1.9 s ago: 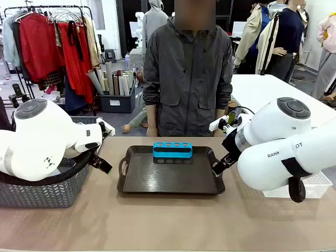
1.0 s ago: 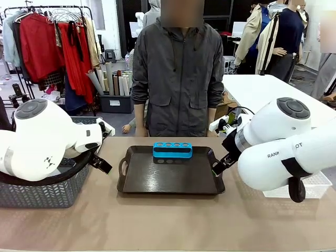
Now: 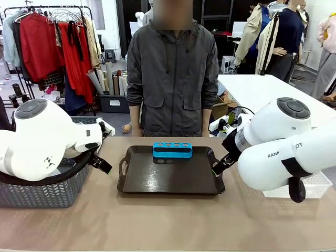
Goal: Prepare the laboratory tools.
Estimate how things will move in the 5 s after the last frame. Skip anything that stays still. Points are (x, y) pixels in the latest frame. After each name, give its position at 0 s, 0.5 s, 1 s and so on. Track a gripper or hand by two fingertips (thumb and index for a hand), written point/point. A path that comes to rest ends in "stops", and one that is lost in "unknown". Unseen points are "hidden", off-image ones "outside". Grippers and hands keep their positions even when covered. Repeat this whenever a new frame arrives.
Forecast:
blue-capped yellow test tube: hidden hidden hidden (275, 159) (275, 159) (275, 159) (275, 159) (275, 159) (275, 159) (275, 159) (277, 152)
hand on the left: (142, 139)/(139, 144) (144, 139)/(140, 144) (144, 139)/(140, 144) (143, 139)/(140, 144) (143, 139)/(140, 144) (148, 138)/(144, 143) (151, 138)/(148, 143) stops
hand on the right: (202, 139)/(205, 145) (202, 139)/(205, 145) (201, 139)/(204, 145) (201, 139)/(203, 145) (201, 139)/(204, 145) (205, 138)/(208, 144) (209, 139)/(212, 145) (217, 139)/(220, 145) (240, 137)/(247, 140) (264, 135)/(274, 136) (273, 136)/(284, 136)
robot's left gripper: (110, 172)/(93, 162) (112, 172)/(96, 161) (126, 167)/(111, 157) (127, 144)/(114, 134) (129, 120)/(116, 111) (123, 105)/(109, 97) (122, 106)/(108, 98) (122, 106)/(108, 98) (115, 106)/(100, 98) (86, 104)/(67, 99) (81, 112)/(60, 110)
robot's right gripper: (230, 161)/(214, 173) (223, 166)/(206, 177) (219, 161)/(203, 171) (216, 137)/(200, 146) (221, 108)/(206, 116) (232, 95)/(218, 102) (236, 94)/(222, 101) stops

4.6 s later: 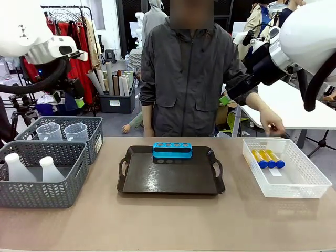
clear plastic measuring cup: (77, 135) (77, 135) (77, 135) (77, 135) (77, 135) (76, 133) (76, 130) (75, 127) (80, 107) (106, 104) (113, 105)
blue-capped yellow test tube: (275, 159) (277, 150) (280, 141) (242, 108) (198, 85) (186, 63) (181, 41) (177, 20) (176, 12) (179, 14) (185, 29)
hand on the right: (269, 134)/(279, 135) (274, 137)/(285, 137) (279, 139)/(291, 138) (240, 101)/(251, 102) (194, 76)/(202, 75) (181, 53)/(188, 53) (177, 30)/(182, 32) (173, 7)/(176, 12) (171, 0)/(176, 1) (175, 1)/(180, 3) (181, 14)/(186, 17)
robot's left gripper: (82, 106)/(62, 102) (81, 112)/(60, 110) (82, 115)/(61, 113) (79, 127)/(59, 127) (85, 138)/(66, 138) (83, 142)/(65, 143) (78, 143)/(69, 143) (72, 137)/(69, 137) (73, 114)/(70, 113) (95, 111)/(93, 111) (100, 112)/(98, 111)

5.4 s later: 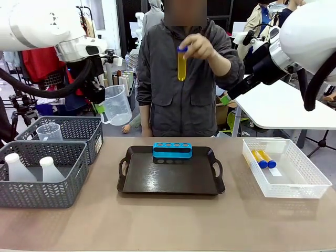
clear plastic measuring cup: (116, 106) (144, 121) (156, 131) (155, 129) (154, 129) (154, 128) (167, 129) (181, 139) (186, 149) (189, 155) (192, 161)
blue-capped yellow test tube: (182, 64) (185, 105) (186, 131) (186, 140) (186, 144) stops
blue-capped yellow test tube: (267, 159) (267, 159) (267, 159) (267, 159) (267, 159) (267, 159) (267, 159) (267, 159) (257, 144) (241, 119) (224, 95)
hand on the right: (178, 50)/(181, 47) (182, 93)/(184, 93) (183, 120)/(186, 124) (183, 129)/(187, 134) (201, 134)/(207, 138) (217, 136)/(222, 139) (222, 132)/(227, 135) (243, 136)/(252, 137) (248, 129)/(258, 129) (234, 107)/(243, 109) (220, 86)/(229, 89)
robot's left gripper: (104, 112)/(102, 111) (131, 122)/(130, 121) (142, 132)/(140, 131) (140, 130)/(139, 129) (139, 130)/(138, 129) (138, 129)/(137, 128) (149, 129)/(148, 128) (167, 138)/(166, 136) (176, 153)/(176, 151) (179, 157)/(179, 155) (178, 160)/(179, 156)

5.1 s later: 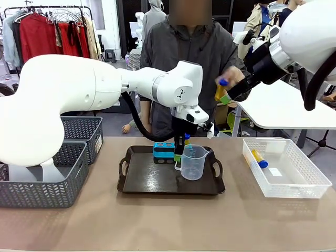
blue-capped yellow test tube: (221, 90) (193, 53) (187, 17) (186, 1) (185, 2) (183, 24) (179, 97) (177, 137) (178, 142) stops
hand on the left: (152, 135)/(149, 141) (153, 135)/(149, 140) (153, 136)/(149, 141) (152, 137)/(149, 142) (151, 138)/(148, 143) (151, 138)/(148, 143) (150, 137)/(147, 142) (150, 134)/(148, 139) (156, 133)/(153, 138) (159, 135)/(156, 140) (159, 135)/(156, 141)
hand on the right: (217, 82)/(226, 85) (193, 42)/(196, 41) (184, 6)/(186, 11) (182, 0)/(188, 0) (181, 0)/(187, 0) (180, 9)/(183, 13) (176, 86)/(180, 91) (176, 127)/(180, 132) (188, 120)/(195, 125) (214, 130)/(220, 135) (219, 136)/(223, 141)
robot's left gripper: (178, 161)/(179, 155) (176, 152)/(176, 141) (161, 133)/(160, 122) (161, 133)/(159, 122) (148, 121)/(144, 109) (119, 117)/(106, 107) (86, 128)/(69, 119) (87, 128)/(70, 119) (68, 127)/(47, 121) (34, 137)/(9, 136) (27, 152)/(4, 151)

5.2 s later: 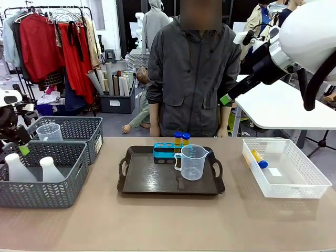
white conical flask: (20, 172) (20, 172) (20, 172) (21, 167) (22, 161) (24, 143) (34, 107) (65, 82) (72, 79) (90, 86) (111, 94)
blue-capped yellow test tube: (259, 159) (259, 159) (259, 159) (265, 152) (271, 145) (254, 120) (207, 73) (179, 46) (176, 16) (178, 5) (179, 4)
hand on the left: (159, 135)/(155, 141) (156, 134)/(153, 139) (153, 133)/(150, 138) (152, 134)/(149, 139) (151, 134)/(148, 140) (151, 135)/(148, 141) stops
hand on the right: (218, 137)/(222, 141) (238, 145)/(244, 148) (259, 154)/(267, 155) (264, 149)/(273, 148) (269, 144)/(280, 141) (250, 118)/(261, 114) (201, 67)/(210, 61) (173, 39)/(182, 31) (173, 5)/(176, 11) (174, 1)/(179, 3) (175, 0)/(180, 0)
robot's left gripper: (25, 154)/(2, 153) (26, 156)/(3, 155) (27, 158)/(5, 157) (22, 159)/(11, 159) (22, 157)/(11, 156) (20, 130)/(8, 129) (36, 87)/(25, 84) (68, 63)/(58, 59) (74, 61)/(65, 56) (89, 70)/(81, 65) (116, 76)/(109, 72)

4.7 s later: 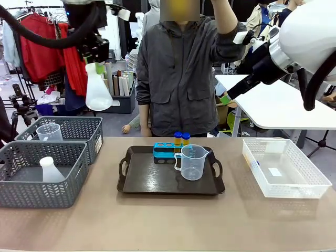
white conical flask: (98, 89) (120, 98) (131, 112) (135, 117) (134, 116) (133, 115) (141, 120) (148, 133) (152, 143) (155, 151) (158, 160)
blue-capped yellow test tube: (179, 1) (179, 7) (173, 63) (168, 113) (168, 134) (169, 144) stops
blue-capped yellow test tube: (251, 160) (251, 160) (251, 160) (251, 160) (251, 160) (251, 160) (251, 160) (251, 160) (252, 148) (252, 134) (253, 119)
hand on the left: (150, 138)/(147, 143) (150, 138)/(147, 143) (150, 136)/(147, 142) (150, 135)/(148, 140) (150, 134)/(148, 140) (153, 134)/(150, 139) (158, 135)/(155, 140) (160, 136)/(157, 141) (158, 136)/(154, 141) (154, 136)/(151, 141) (151, 136)/(148, 141)
hand on the right: (174, 0)/(180, 0) (175, 0)/(181, 0) (171, 50)/(174, 55) (166, 102)/(169, 109) (168, 126)/(172, 132) (184, 125)/(191, 130) (216, 132)/(220, 136) (228, 125)/(233, 127) (235, 121)/(242, 121) (242, 118)/(251, 118) (249, 116)/(260, 114)
robot's left gripper: (101, 72)/(93, 68) (124, 81)/(118, 76) (136, 97)/(132, 93) (141, 104)/(137, 99) (138, 99)/(134, 95) (139, 101)/(135, 96) (146, 105)/(142, 100) (155, 121)/(152, 116) (159, 134)/(156, 130) (165, 142)/(162, 137) (165, 148)/(162, 143)

